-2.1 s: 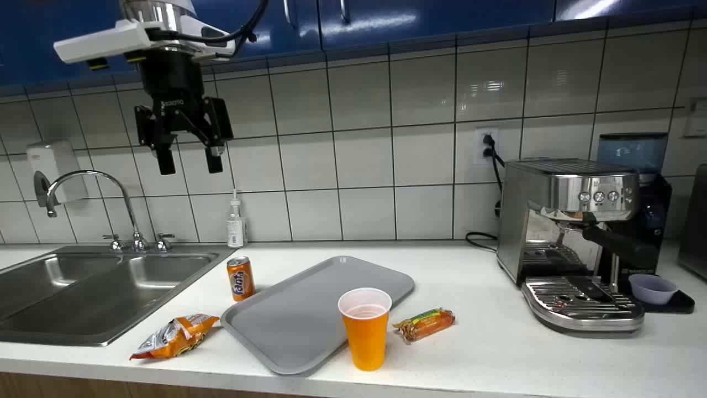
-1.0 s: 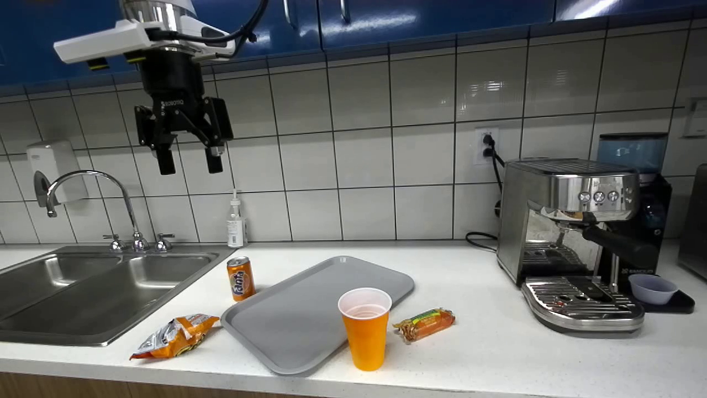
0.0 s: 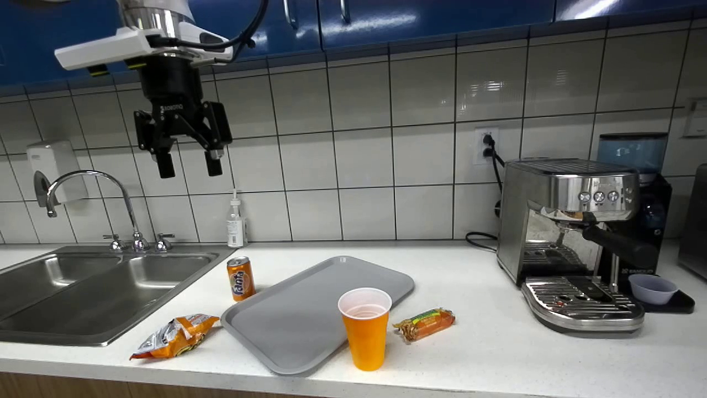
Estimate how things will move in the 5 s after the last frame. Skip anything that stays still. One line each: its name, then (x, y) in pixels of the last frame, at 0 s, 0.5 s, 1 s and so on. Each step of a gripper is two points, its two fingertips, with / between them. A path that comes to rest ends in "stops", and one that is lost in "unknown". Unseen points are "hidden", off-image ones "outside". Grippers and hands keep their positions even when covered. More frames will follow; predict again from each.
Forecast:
gripper: (217, 175)/(171, 178) (220, 186)/(176, 189) (220, 197)/(178, 200) (218, 208)/(178, 210) (217, 213)/(180, 215) (223, 216)/(189, 217) (228, 221)/(196, 221) (232, 226)/(201, 227) (232, 226)/(201, 227) (232, 227)/(201, 227) (236, 235)/(204, 235)

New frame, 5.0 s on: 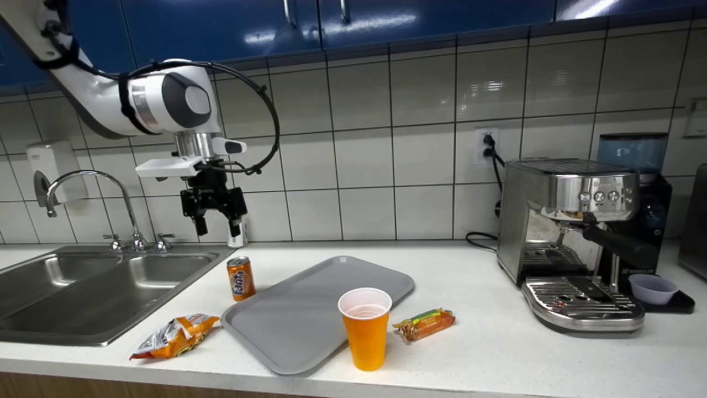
orange Fanta can: (241, 279) (241, 279) (241, 279) (241, 279) (241, 279) (241, 279) (241, 279) (241, 279) (242, 276) (244, 272) (250, 261)
gripper: (236, 235)/(204, 235) (233, 240)/(201, 240) (241, 242)/(209, 244) (248, 247)/(217, 249) (251, 253)/(219, 256) (251, 260)/(220, 264) (254, 264)/(223, 268) (254, 265)/(225, 270) (252, 268)/(231, 271) (254, 261)/(234, 264) (260, 251)/(240, 253)

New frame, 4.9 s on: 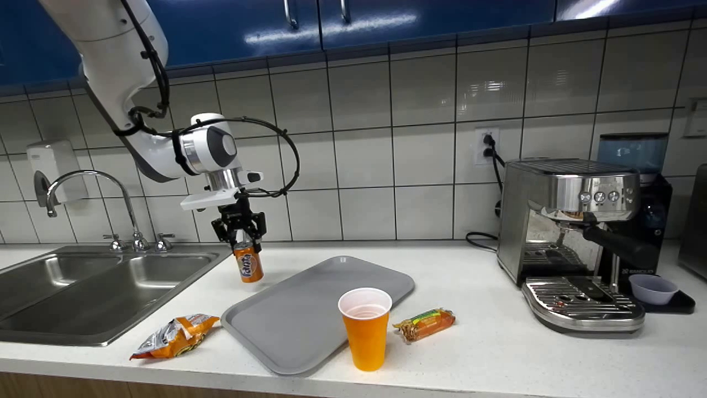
orange Fanta can: (247, 262) (264, 254) (284, 252) (300, 254) (312, 261) (317, 267) stops
gripper: (258, 252)/(239, 255) (274, 244)/(255, 247) (293, 242)/(275, 244) (309, 244)/(292, 245) (321, 251)/(305, 252) (324, 259)/(309, 259) (328, 245)/(306, 246) (321, 233)/(299, 234) (300, 228)/(276, 229) (274, 229)/(249, 230) (257, 231)/(231, 234)

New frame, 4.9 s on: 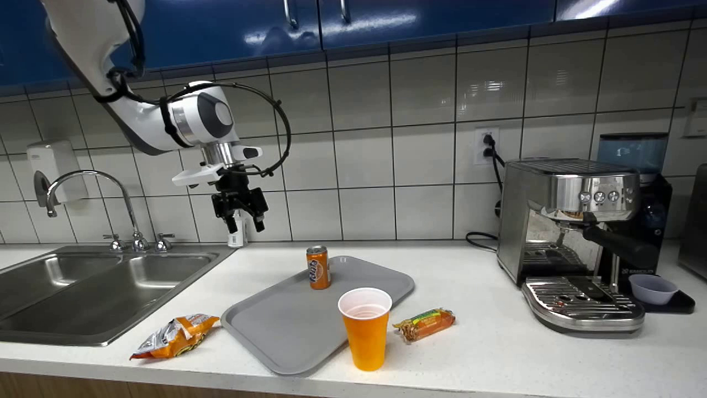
gripper: (261, 231)/(235, 233) (248, 236)/(220, 239) (247, 237)/(219, 240) (248, 233)/(220, 238) (235, 242)/(206, 246) (222, 254)/(192, 257) (210, 267)/(179, 272) (203, 280)/(170, 286) (195, 295)/(160, 301) (188, 303)/(152, 310) (187, 312)/(151, 319)

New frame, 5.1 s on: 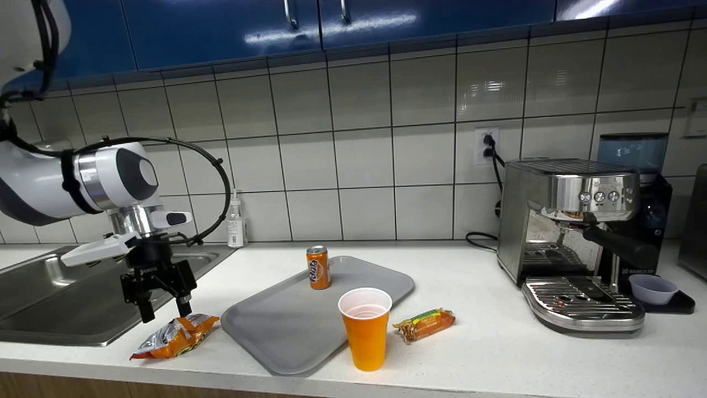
orange and silver chip bag: (176, 337) (176, 337) (176, 337) (176, 337) (177, 327) (178, 317) (188, 309) (210, 302) (232, 295) (249, 298) (256, 303)
gripper: (187, 314)/(150, 320) (188, 319)/(152, 325) (190, 320)/(156, 324) (182, 327)/(167, 328) (174, 327)/(174, 327) (175, 315)/(175, 315) (179, 296)/(179, 296) (201, 285)/(201, 285) (227, 283)/(227, 283) (246, 290)/(246, 290) (256, 293)/(254, 293)

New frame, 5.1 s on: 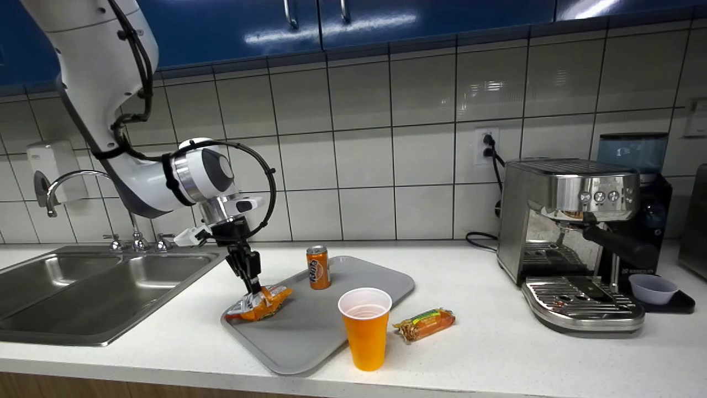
gripper: (257, 292)/(254, 292) (263, 281)/(249, 280) (263, 270)/(246, 268) (266, 265)/(249, 262) (276, 266)/(260, 261) (290, 268)/(276, 261) (309, 278)/(297, 268) (339, 287)/(327, 275) (350, 290)/(338, 277) (362, 290)/(349, 279) (367, 296)/(353, 285)

